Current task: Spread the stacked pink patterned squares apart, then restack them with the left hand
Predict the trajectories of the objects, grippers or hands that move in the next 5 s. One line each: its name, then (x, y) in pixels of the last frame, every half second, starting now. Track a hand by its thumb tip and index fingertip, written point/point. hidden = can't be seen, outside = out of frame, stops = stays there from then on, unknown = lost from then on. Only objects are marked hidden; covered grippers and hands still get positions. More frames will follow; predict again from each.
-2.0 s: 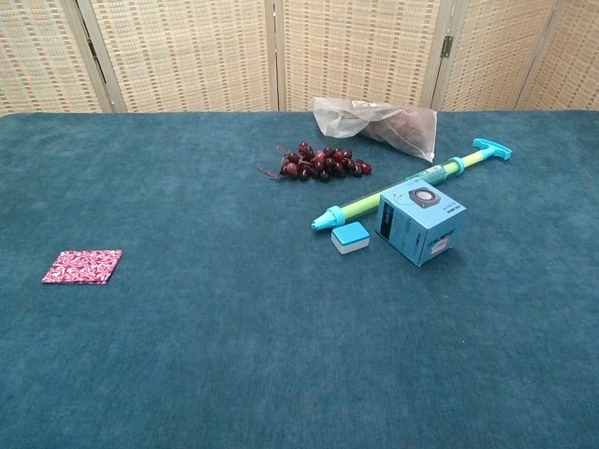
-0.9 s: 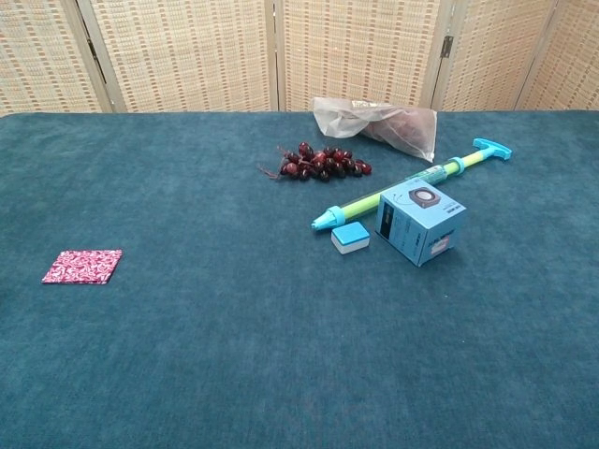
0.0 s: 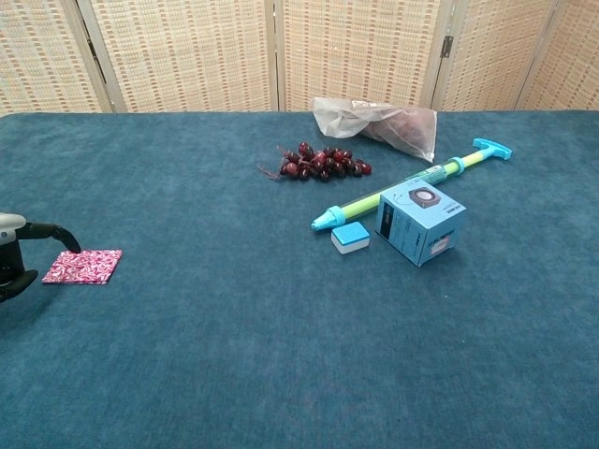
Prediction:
pink patterned square: (82, 267) (82, 267) (80, 275) (80, 278) (79, 280) (75, 289) (62, 307) (53, 322) stops
pink patterned square: (82, 267) (82, 267) (81, 272) (81, 274) (81, 275) (78, 279) (72, 287) (68, 294) (68, 293) (76, 289) (81, 287)
left robot hand: (36, 273)/(78, 251) (40, 284)/(81, 265) (31, 305)/(75, 287) (38, 284)/(78, 267) (49, 277)/(85, 262) (46, 289)/(85, 273) (32, 307)/(74, 290) (24, 317)/(68, 299) (27, 306)/(68, 289) (48, 307)/(88, 290) (52, 295)/(92, 278)

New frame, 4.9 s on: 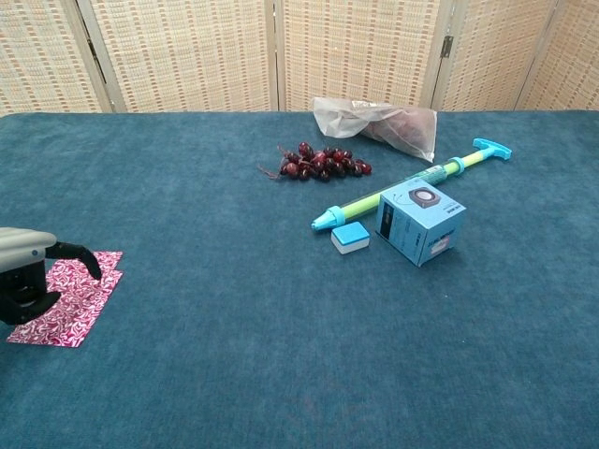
pink patterned square: (81, 287) (81, 287) (81, 287) (81, 297) (81, 301) (81, 301) (102, 307) (138, 311) (159, 314) stops
left robot hand: (59, 295)/(98, 278) (7, 297)/(49, 281) (5, 303)/(47, 285) (27, 307)/(68, 290) (44, 314)/(86, 298) (2, 299)/(43, 283) (22, 316)/(64, 299) (50, 309)/(92, 291) (45, 286)/(83, 253) (31, 274)/(63, 223) (47, 275)/(75, 234)

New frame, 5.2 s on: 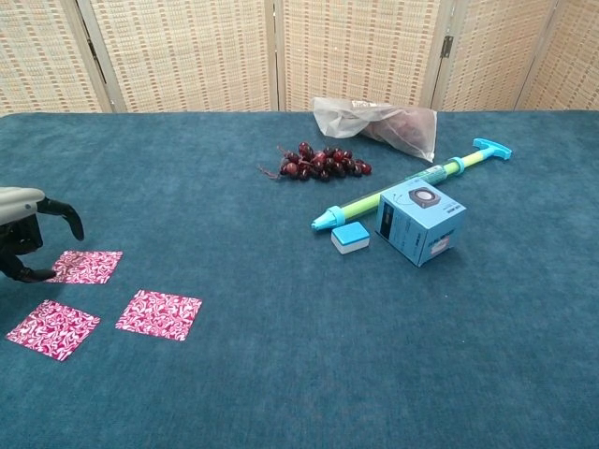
pink patterned square: (83, 267) (83, 267) (83, 267) (83, 267) (76, 260) (62, 269) (46, 310) (45, 323) (47, 325) (53, 329) (53, 329)
left robot hand: (54, 274)/(81, 239) (60, 281)/(86, 244) (67, 285)/(92, 250) (71, 285)/(92, 251) (60, 278)/(86, 242) (39, 286)/(77, 248) (17, 329)/(67, 287) (16, 341)/(64, 300) (19, 342)/(70, 296) (24, 341)/(91, 276) (72, 324)/(128, 265)

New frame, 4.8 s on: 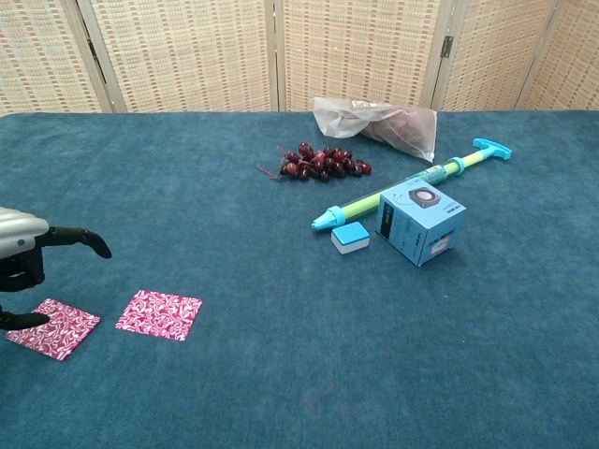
pink patterned square: (159, 314) (159, 314) (159, 314) (159, 314) (159, 314) (157, 318) (138, 313) (69, 316) (54, 320) (54, 323) (54, 326)
left robot hand: (48, 319)/(109, 256) (109, 331)/(157, 278) (129, 336)/(170, 286) (145, 340)/(183, 292) (149, 340)/(181, 295) (151, 341)/(181, 299) (137, 332)/(162, 300) (63, 334)/(97, 302) (43, 343)/(83, 308) (42, 345)/(85, 308) (35, 345)/(90, 298)

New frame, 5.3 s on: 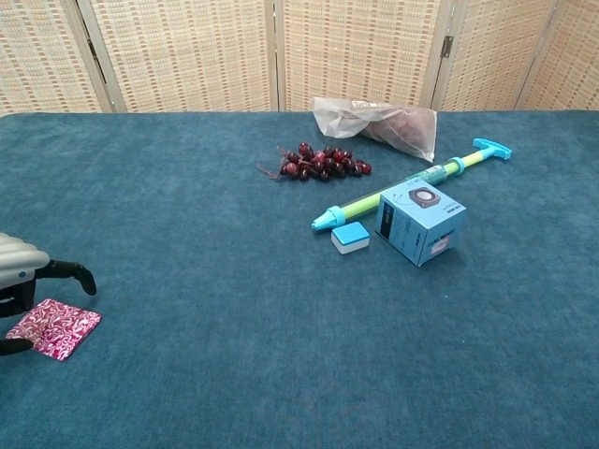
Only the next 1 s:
left robot hand: (31, 344)/(93, 293) (6, 241)/(25, 192) outside

